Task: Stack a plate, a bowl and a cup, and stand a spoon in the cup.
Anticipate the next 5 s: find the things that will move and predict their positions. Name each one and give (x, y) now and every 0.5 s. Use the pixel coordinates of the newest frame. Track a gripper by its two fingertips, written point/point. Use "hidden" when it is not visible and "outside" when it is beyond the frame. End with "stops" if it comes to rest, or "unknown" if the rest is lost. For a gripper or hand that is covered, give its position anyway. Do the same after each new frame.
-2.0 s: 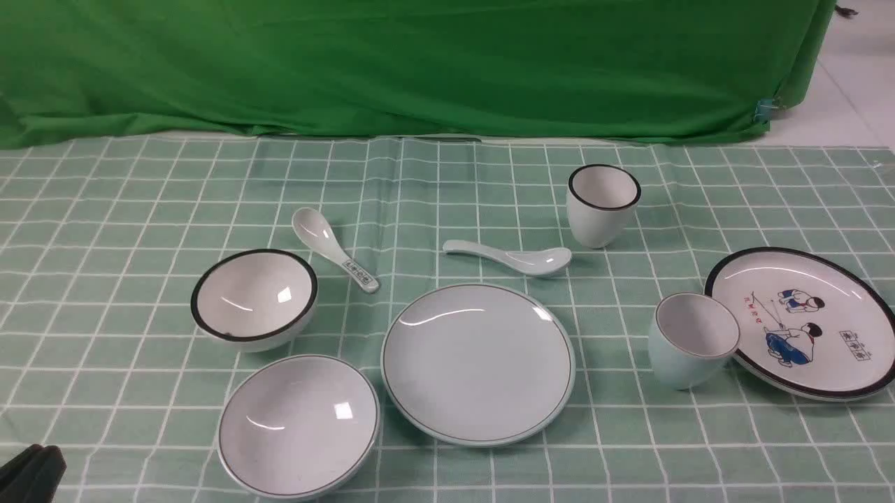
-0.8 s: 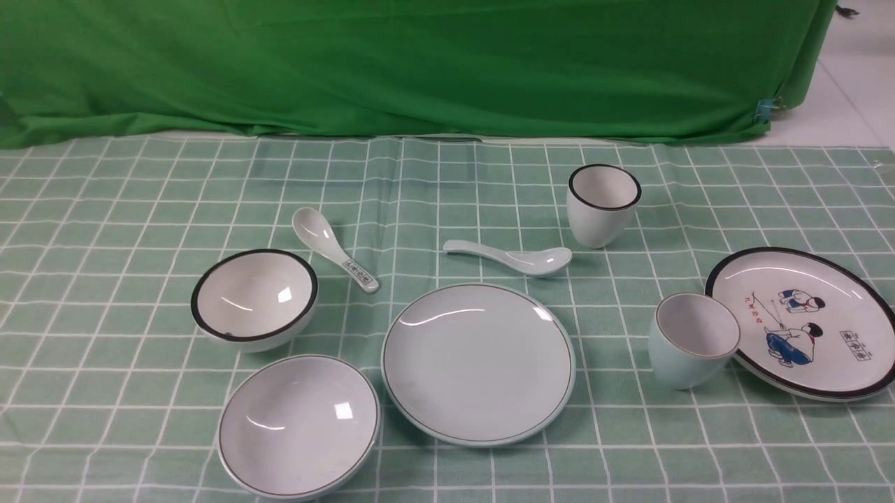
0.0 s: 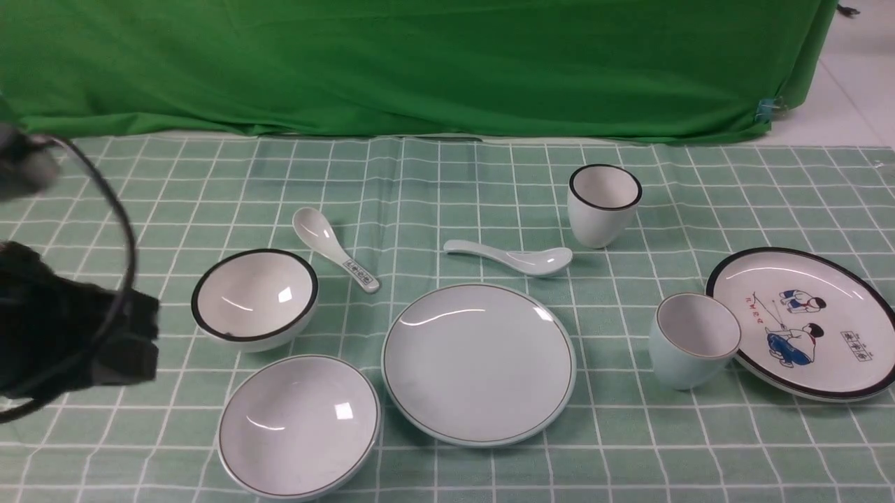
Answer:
pale blue bowl with thin rim: (299, 426) (299, 426) (310, 401) (321, 377) (376, 361) (443, 348) (482, 340) stops
pale blue cup: (694, 340) (694, 340) (694, 340) (694, 340) (694, 340) (694, 340) (694, 340) (682, 314) (534, 291) (494, 302) (489, 322)
robot's left gripper: (132, 356)/(134, 356) (214, 384)/(220, 385) (207, 422)/(270, 431) (233, 400)/(236, 400) (410, 290)/(413, 290) (432, 331)/(436, 332) (405, 312)/(439, 318) (368, 200)/(369, 201) (277, 343)/(278, 343) (260, 358)/(261, 358) (264, 350)/(265, 350)
robot's right gripper: outside outside (756, 356)/(759, 354) (800, 327)/(808, 324) outside (870, 288)/(887, 286) (743, 307)/(797, 300) (703, 326)/(712, 324) (541, 246)/(549, 243) (497, 316)/(511, 310) (505, 235)/(542, 214)

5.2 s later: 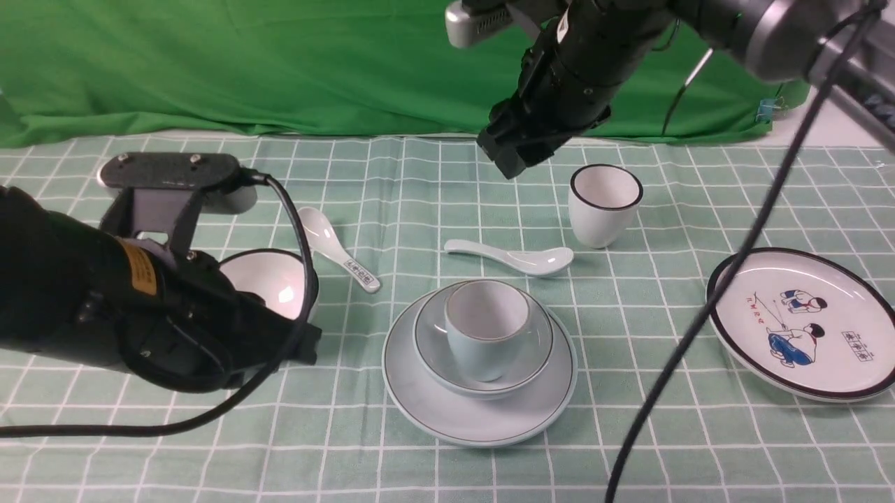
plain white ceramic spoon: (510, 257) (510, 257) (510, 257) (510, 260) (509, 228) (552, 116) (541, 145) (512, 205) (489, 237) (474, 267) (473, 284)
robot's left gripper: (267, 354)/(268, 354) (259, 376)/(261, 376) (256, 375)/(258, 375) (256, 375)/(257, 375) (256, 375)/(257, 375) (265, 355)/(266, 355) (236, 309)/(237, 309) (229, 309)/(230, 309) (227, 308)/(228, 308) (226, 307)/(227, 307) (214, 299)/(216, 299)
robot's right gripper: (504, 161)/(539, 137) (482, 229)/(507, 204) (471, 248)/(493, 220) (468, 260)/(488, 235) (470, 213)/(480, 204) (500, 65)/(514, 57) (535, 38)/(554, 30) (487, 157)/(505, 149) (463, 201)/(480, 194) (440, 230)/(473, 214) (651, 215)/(655, 212)

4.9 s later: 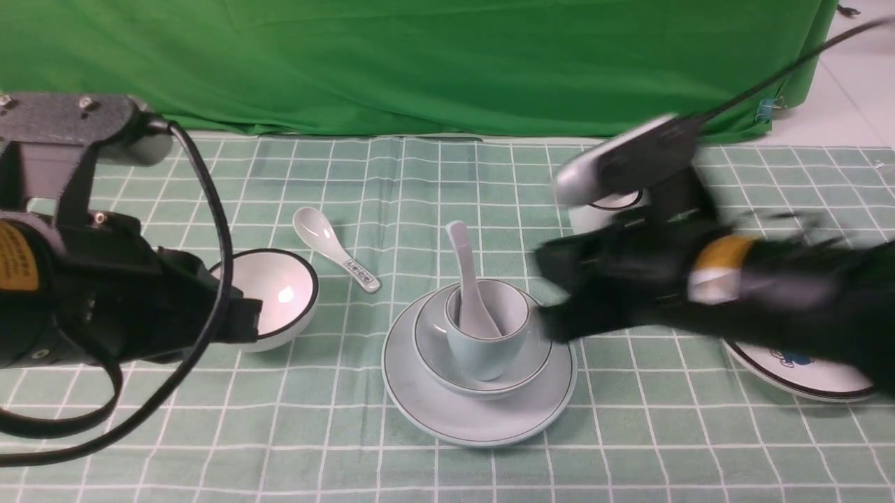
robot's left gripper: (222, 305)/(223, 305) (151, 277)/(153, 278) outside outside outside (23, 456)/(25, 456) stops
robot's right gripper: (527, 240)/(540, 232) outside outside outside outside outside outside outside outside outside outside

